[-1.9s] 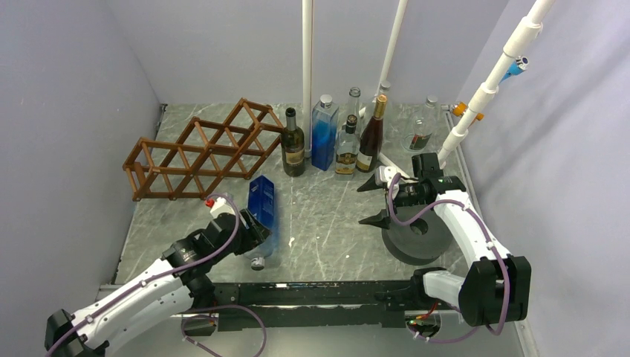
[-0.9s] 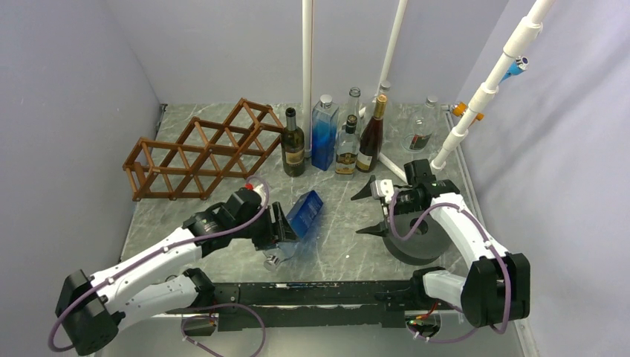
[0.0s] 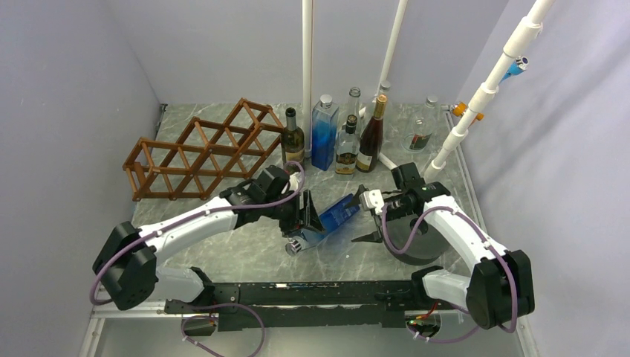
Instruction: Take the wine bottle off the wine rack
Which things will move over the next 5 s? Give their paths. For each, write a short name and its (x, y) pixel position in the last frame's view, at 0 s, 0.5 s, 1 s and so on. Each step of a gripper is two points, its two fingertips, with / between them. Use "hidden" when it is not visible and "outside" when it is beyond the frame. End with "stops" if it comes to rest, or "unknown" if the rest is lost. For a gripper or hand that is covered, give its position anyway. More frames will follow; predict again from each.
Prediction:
blue square glass bottle: (328, 221) (332, 222) (336, 223) (338, 224) (340, 224) (341, 224) (343, 225) (345, 224) (348, 216) (346, 205) (343, 206)
robot's left gripper: (311, 237)/(325, 232) (319, 236)/(332, 230) (323, 235)/(337, 229) (328, 233)/(341, 227) (327, 234)/(341, 228) (324, 231)/(342, 225) (309, 208)/(327, 208) (278, 196)/(297, 197) (266, 200)/(282, 200) (279, 192)/(294, 201) (306, 187)/(324, 202)
robot's right gripper: (352, 240)/(343, 209) (349, 241)/(340, 210) (347, 238)/(338, 208) (341, 241)/(332, 211) (338, 236)/(331, 215) (337, 235)/(330, 214) (339, 236)/(333, 215) (341, 237)/(335, 218) (339, 228)/(336, 209) (335, 210)/(336, 194) (335, 213)/(334, 197)

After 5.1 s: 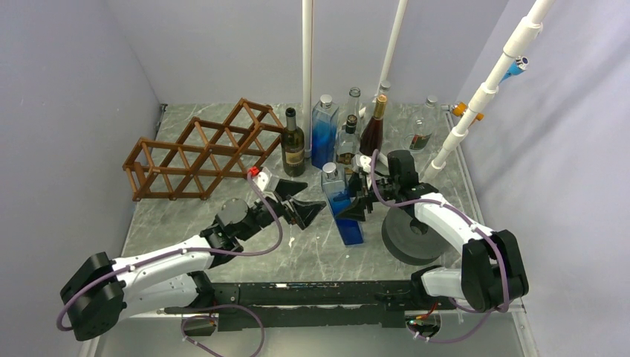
blue square glass bottle: (343, 207) (344, 211) (346, 215) (346, 216) (335, 213) (323, 210) (314, 201) (311, 181) (313, 164) (317, 154) (314, 153)
robot's left gripper: (307, 184)/(325, 202) (321, 188)/(330, 215) (339, 189)/(344, 214) (345, 192)/(347, 208) (341, 194)/(343, 212) (324, 186)/(331, 203) (315, 174)/(326, 190) (307, 155)/(322, 169) (309, 138)/(326, 149) (312, 130)/(329, 139) (308, 130)/(326, 137)
robot's right gripper: (335, 215)/(334, 198) (339, 225)/(335, 207) (339, 227)/(335, 209) (340, 226)/(335, 208) (344, 226)/(337, 197) (356, 225)/(351, 194) (358, 223)/(355, 191) stops

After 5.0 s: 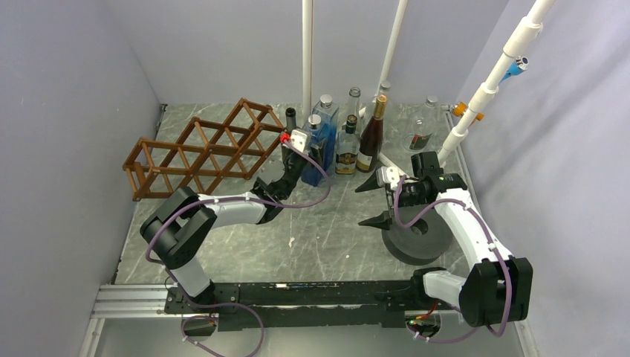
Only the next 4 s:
robot's left gripper: (308, 130)/(325, 137) (300, 123)/(325, 130) (290, 121)/(319, 130) (280, 136)/(309, 148) (240, 137)/(269, 149) (216, 152)/(247, 161) (196, 159)/(229, 167) (187, 166)/(221, 174) (188, 167)/(222, 176)
robot's right gripper: (359, 223)/(355, 192) (359, 222)/(356, 191) (360, 221)/(358, 190) (366, 216)/(366, 185) (387, 202)/(401, 174) (423, 166)/(460, 152) (438, 153)/(479, 151) (445, 149)/(487, 149) (447, 148)/(489, 149)

